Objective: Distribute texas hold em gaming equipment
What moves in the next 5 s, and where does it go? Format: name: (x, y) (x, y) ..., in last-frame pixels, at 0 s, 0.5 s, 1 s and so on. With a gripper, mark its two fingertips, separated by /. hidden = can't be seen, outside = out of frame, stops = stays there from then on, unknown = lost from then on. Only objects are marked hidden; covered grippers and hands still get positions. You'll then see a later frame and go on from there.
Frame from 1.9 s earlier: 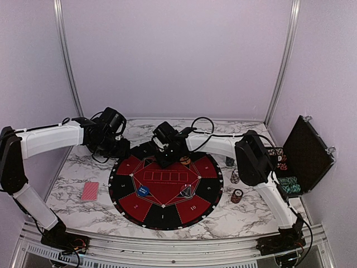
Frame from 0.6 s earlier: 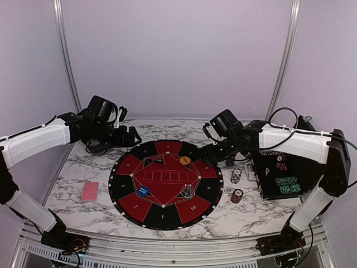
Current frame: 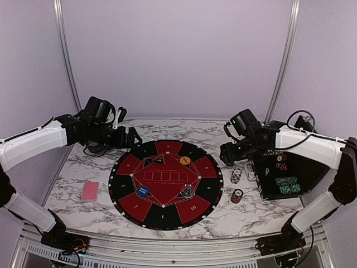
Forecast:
right gripper: (226, 165)/(221, 157) (231, 170)/(228, 164) (231, 173)/(229, 168) (232, 175)/(231, 169) (233, 176)/(233, 170) (234, 177)/(235, 171) stops

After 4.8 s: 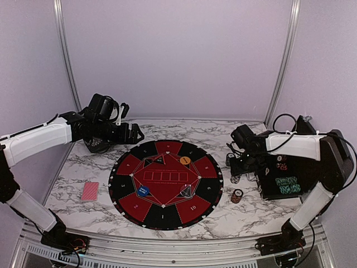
left gripper: (144, 138)/(143, 135) (144, 138)/(143, 135) (144, 139)/(143, 135) (144, 140)/(143, 136) (144, 140)/(143, 137) (144, 140)/(142, 137) (139, 140)/(138, 137) (131, 143)/(130, 138) (125, 147)/(123, 143) (120, 153)/(119, 149) (119, 155)/(118, 151)
right gripper: (234, 175)/(236, 169) (234, 174)/(236, 168) (234, 173)/(236, 167) (233, 173)/(235, 167) (230, 172)/(231, 167) (224, 171)/(225, 165) (207, 173)/(208, 167) (182, 181)/(182, 174) (156, 194)/(155, 187) (141, 203)/(141, 196) (138, 207)/(140, 200)

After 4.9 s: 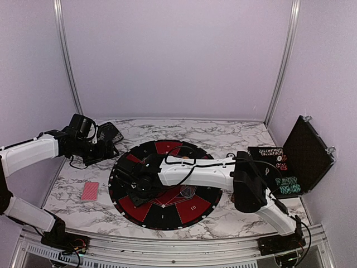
left gripper: (119, 155)/(118, 151) (119, 156)/(118, 152) (119, 157)/(118, 153) (119, 157)/(118, 153) (119, 156)/(117, 153) (118, 156)/(117, 152) (128, 148)/(127, 144) (138, 139)/(137, 136) stops
right gripper: (138, 207)/(139, 199) (138, 208)/(140, 201) (138, 210)/(141, 201) (137, 211)/(140, 201) (138, 203)/(138, 193) (138, 189)/(135, 179) (182, 181)/(179, 172) (228, 173)/(225, 166) (232, 174)/(230, 168) (232, 178)/(234, 172) (232, 178)/(234, 173)

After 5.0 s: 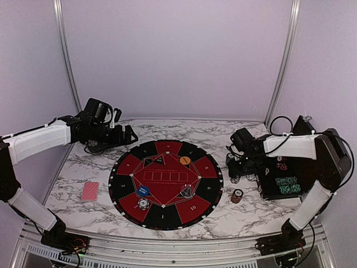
white and blue chip stack: (236, 176) (236, 176) (236, 176) (236, 176) hidden hidden hidden hidden hidden hidden (208, 160)
right gripper: (232, 178)/(234, 173) (233, 179)/(235, 174) (233, 180)/(235, 174) (233, 180)/(235, 174) (233, 177)/(235, 172) (230, 174)/(232, 168) (224, 171)/(225, 165) (219, 167)/(219, 161) (213, 166)/(214, 159) (208, 164)/(210, 158) (204, 162)/(206, 156)

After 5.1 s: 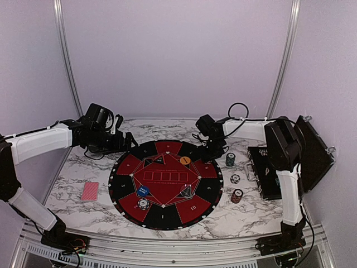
right gripper: (204, 162)/(206, 156) (201, 161)/(203, 154) (197, 160)/(199, 152) (194, 159)/(195, 150) (198, 149)/(193, 141) (214, 159)/(210, 149) (227, 175)/(223, 165) (229, 178)/(227, 170) (231, 181)/(232, 174) (232, 182)/(234, 176) (232, 182)/(235, 176)

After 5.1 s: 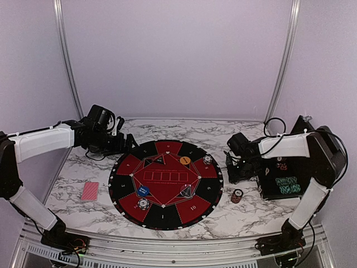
white and blue chip stack: (235, 179) (233, 172) hidden hidden hidden hidden hidden hidden (187, 207) stops
right gripper: (233, 183)/(235, 176) (230, 175)/(232, 169) (213, 185)/(214, 179) (193, 200)/(192, 194) (185, 211)/(185, 204) (185, 212)/(184, 204) (186, 212)/(183, 201) (193, 202)/(189, 191) (200, 191)/(195, 180) (213, 191)/(209, 180) (229, 193)/(226, 184)

